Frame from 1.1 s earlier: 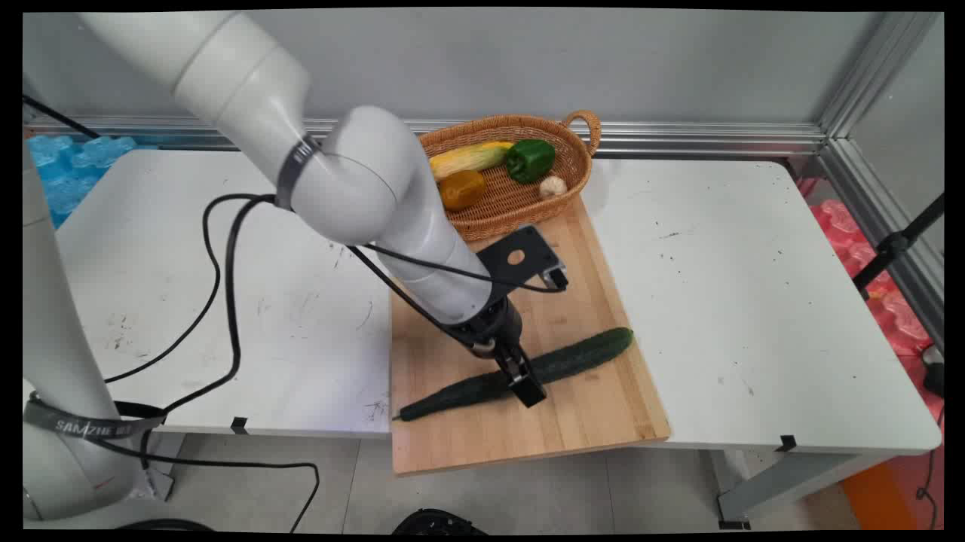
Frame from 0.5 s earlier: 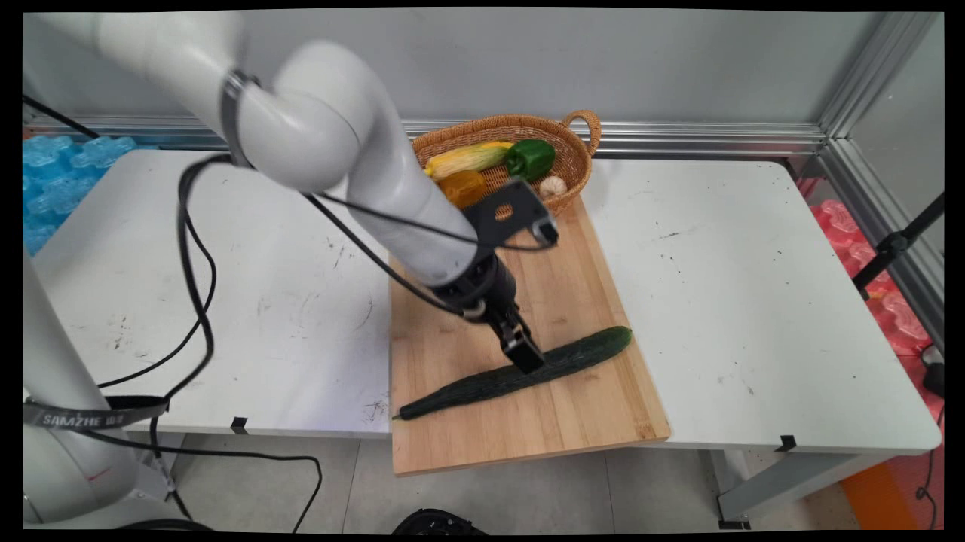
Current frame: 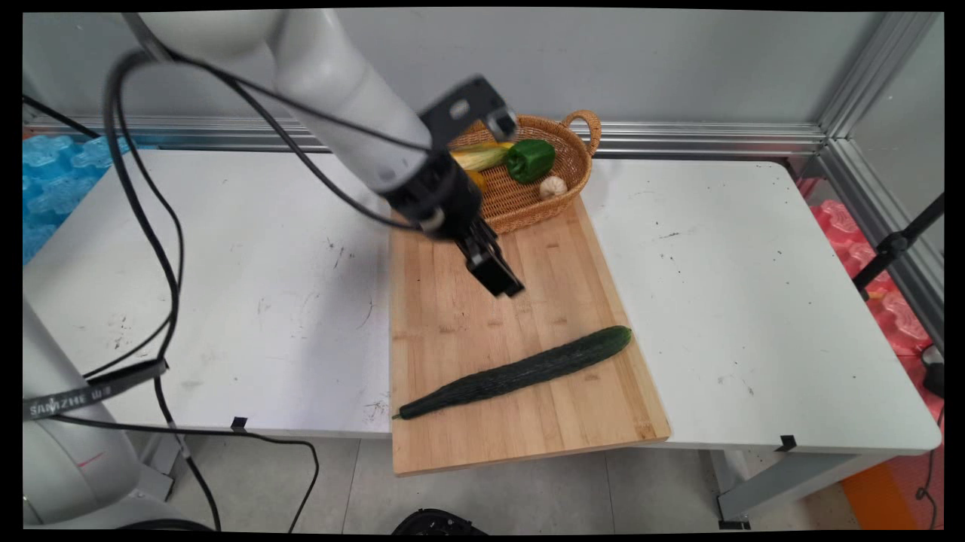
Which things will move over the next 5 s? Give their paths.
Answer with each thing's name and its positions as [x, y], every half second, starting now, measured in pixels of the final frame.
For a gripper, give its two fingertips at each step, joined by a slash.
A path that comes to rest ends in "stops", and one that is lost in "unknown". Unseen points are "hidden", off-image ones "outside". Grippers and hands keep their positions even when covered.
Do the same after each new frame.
yellow-brown potato: [461, 190] [461, 190] [461, 190] [461, 190] [461, 190] [461, 190] [463, 190] [465, 173] [477, 142] [506, 147] [538, 176]
robot gripper: [511, 294]/[498, 267] [485, 242]/[473, 219] [459, 190]/[448, 171] [443, 152]/[432, 135] [461, 169]/[449, 151] [472, 195]/[459, 173] [475, 202]/[461, 179] [476, 185]/[464, 163] [488, 155]/[477, 132] [515, 163]/[503, 139] [546, 194]/[534, 169]

